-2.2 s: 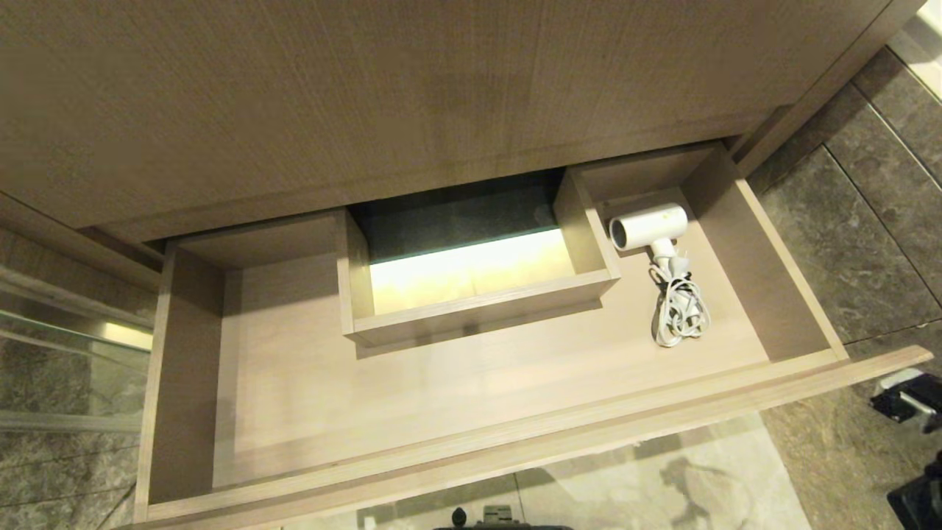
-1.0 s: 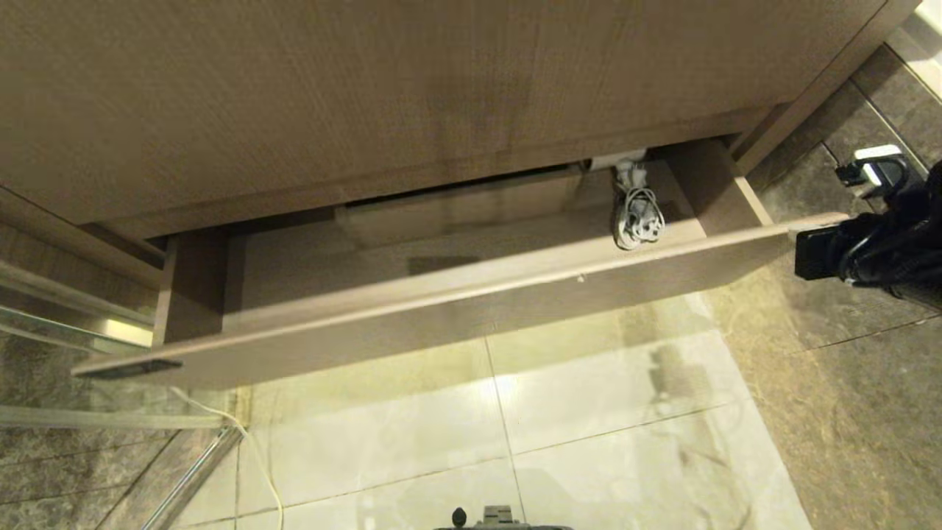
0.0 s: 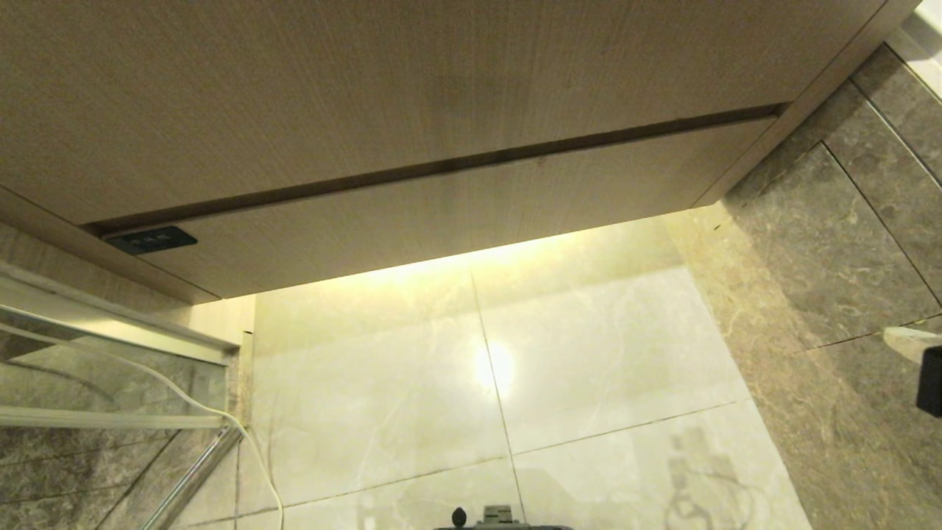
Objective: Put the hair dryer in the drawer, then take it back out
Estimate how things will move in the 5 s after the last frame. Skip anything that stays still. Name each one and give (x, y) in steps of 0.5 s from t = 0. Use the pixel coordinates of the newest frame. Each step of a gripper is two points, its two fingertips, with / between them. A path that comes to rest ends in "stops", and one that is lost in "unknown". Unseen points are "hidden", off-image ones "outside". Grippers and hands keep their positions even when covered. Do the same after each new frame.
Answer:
wooden drawer: (449, 208) (449, 208) (449, 208) (449, 208) (482, 205) (518, 202) (577, 208) (589, 211) stops
robot's right gripper: (898, 328)/(901, 327) outside outside outside outside outside outside outside outside outside (744, 256)/(772, 227)

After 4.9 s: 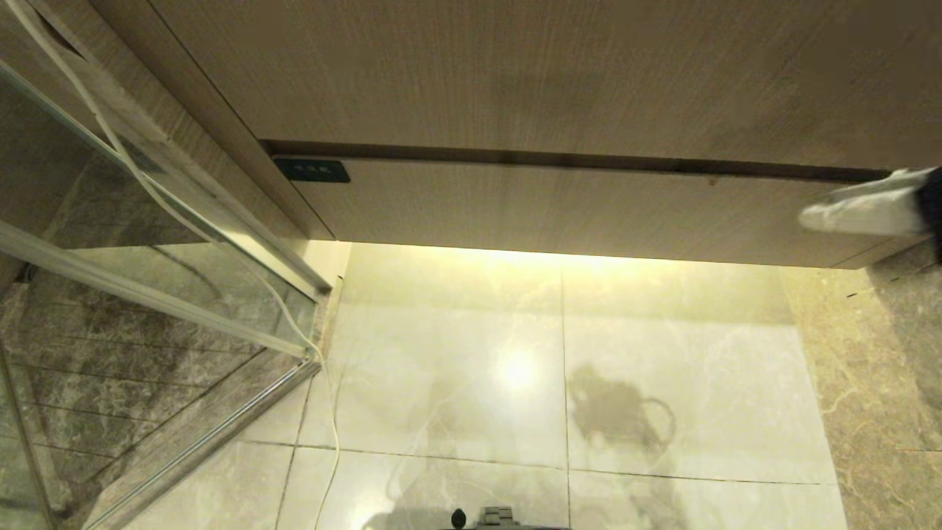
wooden drawer: (589, 211) (589, 211) (589, 211) (589, 211) (589, 211) (589, 211) (589, 211) (589, 211) (589, 218) (590, 241) (592, 272)
robot's right gripper: (815, 201)/(842, 184) (654, 273)/(680, 229) (665, 244)/(690, 174) (659, 251)/(686, 180) (663, 255)/(691, 184) (667, 244)/(697, 169) (664, 235)/(697, 163) (654, 243)/(684, 175) (652, 262)/(678, 197) (659, 306)/(691, 255) (692, 354)/(723, 299)

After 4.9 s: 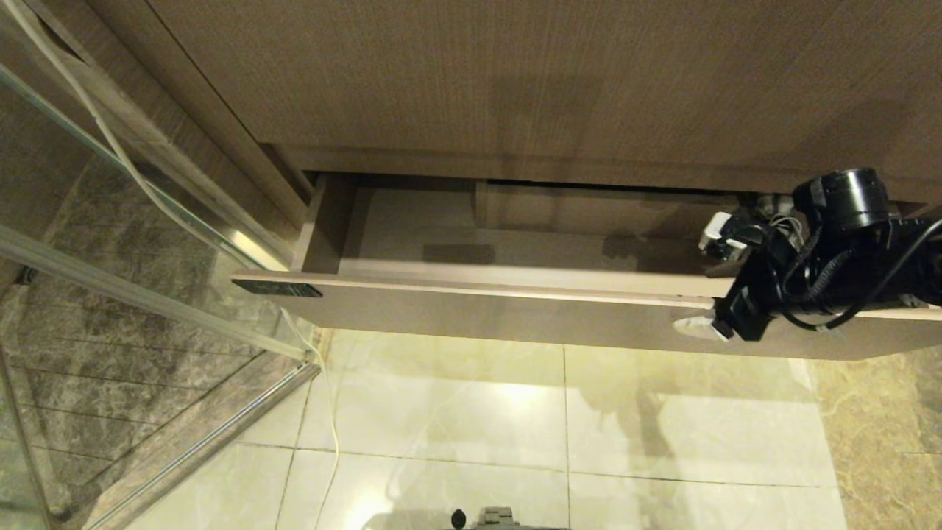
wooden drawer: (592, 265) (592, 290) (592, 314) (592, 334) stops
white hair dryer with cord: (776, 211) (784, 244) (792, 277) (799, 303) (800, 304) (800, 305) (807, 303) (829, 293) (869, 293) (927, 312) hidden
robot's right gripper: (676, 329)/(708, 276) (735, 383)/(779, 333) (803, 349)/(836, 322) (906, 338)/(915, 335) (847, 325)/(900, 311) (794, 309)/(851, 296) (765, 306)/(815, 297) (787, 297)/(812, 292) (863, 276)/(894, 268) outside outside

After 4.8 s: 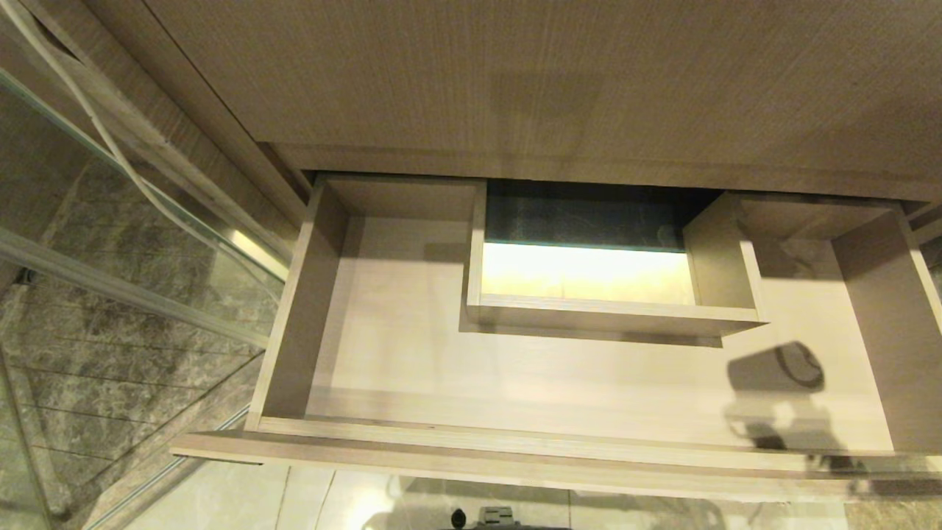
wooden drawer: (592, 337) (592, 337) (592, 337) (592, 343) (590, 351) (587, 360) (582, 370) (581, 392) (580, 420) stops

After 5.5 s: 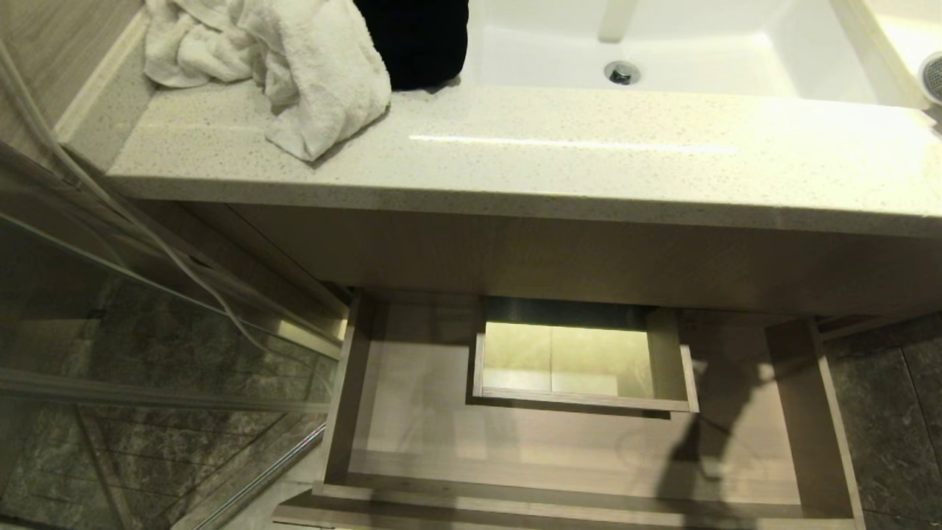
wooden drawer: (580, 424) (580, 424) (580, 424) (580, 403) (581, 368) (580, 338) (586, 325) (591, 314) stops
white hair dryer with cord: (936, 79) (935, 82) (935, 82) (924, 60) (907, 24) (898, 12) hidden hidden hidden hidden hidden

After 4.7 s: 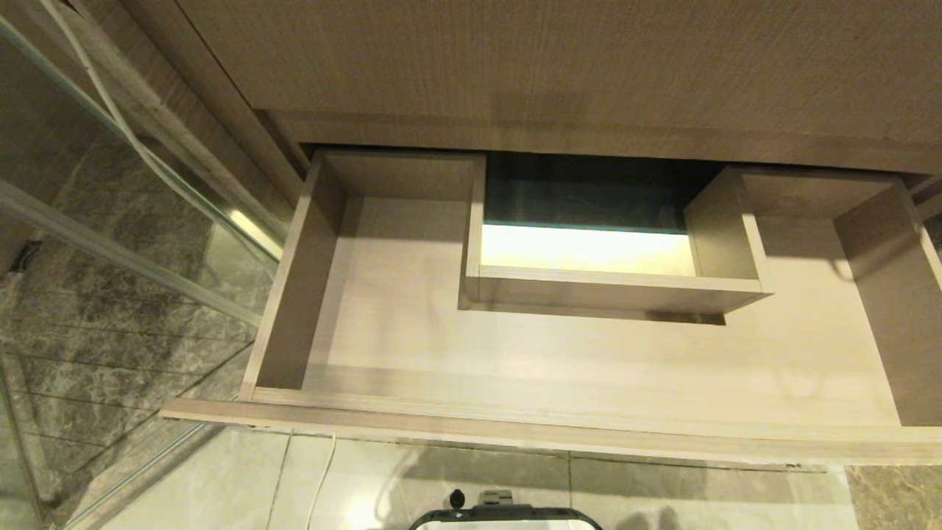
wooden drawer: (592, 308) (592, 308) (592, 309) (592, 309) (592, 309) (594, 268) (593, 228) (592, 188) stops

